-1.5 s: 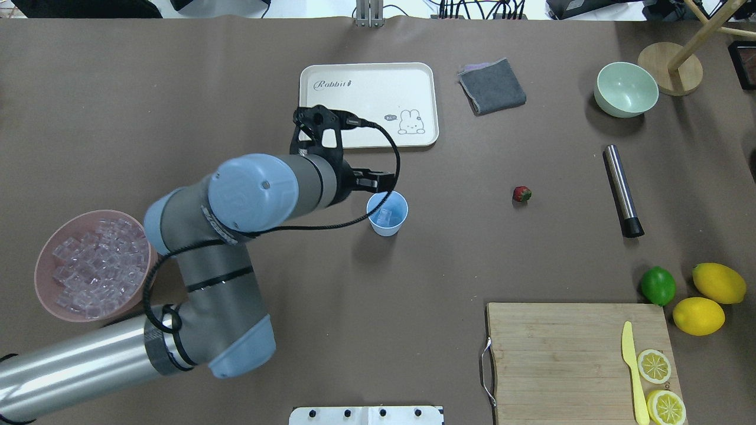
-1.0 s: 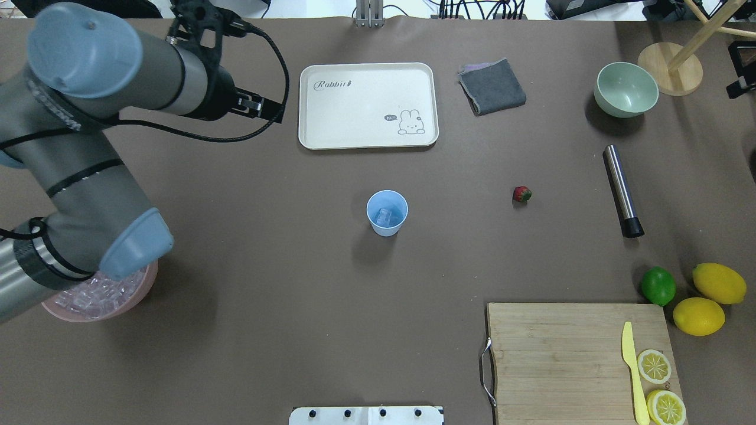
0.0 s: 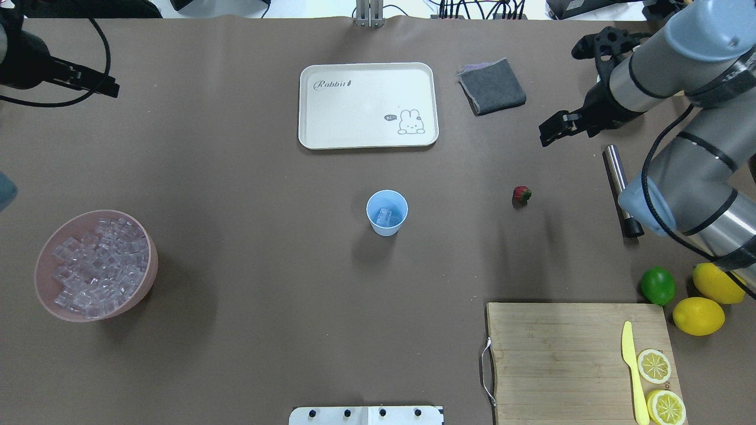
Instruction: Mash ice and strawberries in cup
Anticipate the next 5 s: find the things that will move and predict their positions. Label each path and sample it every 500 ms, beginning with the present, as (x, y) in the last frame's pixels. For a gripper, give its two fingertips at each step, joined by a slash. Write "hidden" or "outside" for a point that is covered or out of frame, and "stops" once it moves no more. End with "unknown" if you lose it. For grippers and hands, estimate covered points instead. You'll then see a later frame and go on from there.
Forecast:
red strawberry: (522, 195) (522, 195) (522, 195) hidden hidden hidden hidden hidden (382, 194) (380, 209) (383, 212)
robot's left gripper: (65, 77)/(116, 91) (20, 84)/(72, 100) (15, 83)/(65, 99) (12, 84)/(63, 99) (11, 85)/(62, 100) (6, 83)/(57, 97) outside/(24, 90) outside outside outside outside
robot's right gripper: (545, 141)/(587, 132) (512, 174)/(551, 163) (505, 191)/(541, 179) (505, 198)/(539, 187) (512, 198)/(528, 193) (514, 177)/(527, 173) (467, 138)/(481, 135) (399, 167)/(414, 163) (377, 199)/(392, 193) (375, 209)/(391, 203) (377, 195)/(420, 182)

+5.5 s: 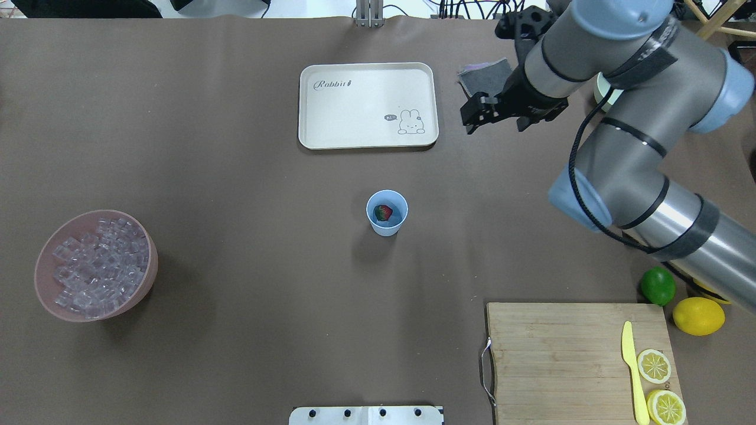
steel muddler with black tip: hidden (622, 191) (622, 191) (622, 191) (622, 191) (622, 191) (622, 189) (616, 156) (580, 96) (505, 80) (421, 103)
robot's right gripper: (466, 133)/(513, 129) (577, 136)/(625, 136) (618, 151)/(663, 152) (611, 155)/(652, 155) (595, 168)/(635, 166) (597, 172)/(636, 171) (606, 170)/(624, 169) (605, 134)/(617, 134) (563, 70)/(576, 70) (487, 46)/(500, 44) (395, 75)/(411, 71)

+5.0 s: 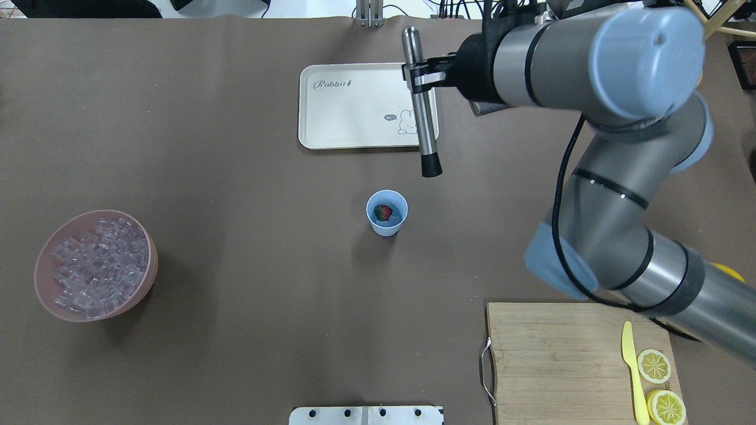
steel muddler with black tip: (422, 102) (408, 116) (395, 129) (399, 137) (397, 147) (391, 157) (387, 165) (383, 172) (382, 170) (382, 161) (383, 153)
robot's right gripper: (403, 72)/(418, 68) (366, 102)/(381, 96) (381, 106)/(394, 99) (388, 114)/(402, 107) (386, 127)/(399, 121) (376, 137)/(389, 131) (375, 153)/(387, 147) (373, 162)/(386, 156) (365, 140)/(378, 134) (376, 109)/(389, 103) (369, 133)/(383, 126)

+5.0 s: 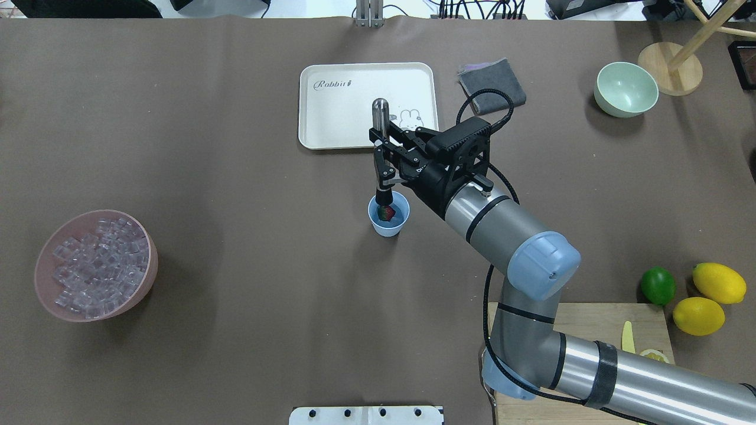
steel muddler with black tip: (383, 152) (384, 164) (385, 172) (386, 144) (410, 98) (509, 78) (596, 100) (634, 139) (630, 167) (623, 183) (613, 192)
robot's right gripper: (370, 131)/(383, 125) (372, 145)/(385, 138) (371, 155)/(384, 148) (370, 123)/(384, 117) (389, 70)/(403, 64) (483, 49)/(497, 43) (591, 68)/(605, 67) (621, 120)/(634, 120) (615, 148)/(627, 148) (608, 164)/(620, 164) (605, 169)/(627, 169)

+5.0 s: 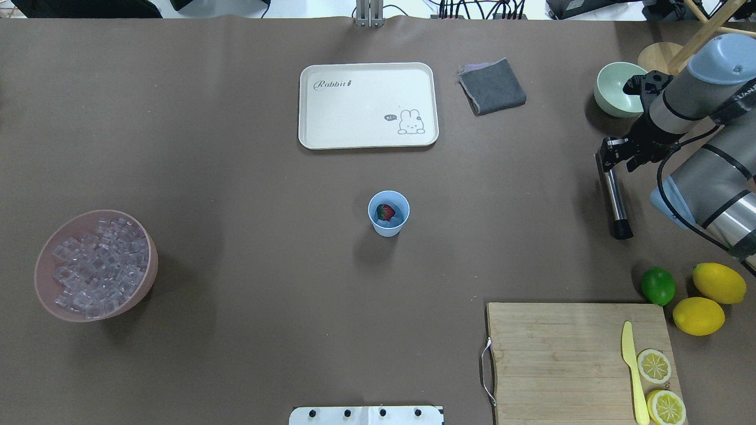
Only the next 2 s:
robot's right gripper: (605, 169)/(626, 169) (616, 147)/(659, 147) (752, 114)/outside outside outside

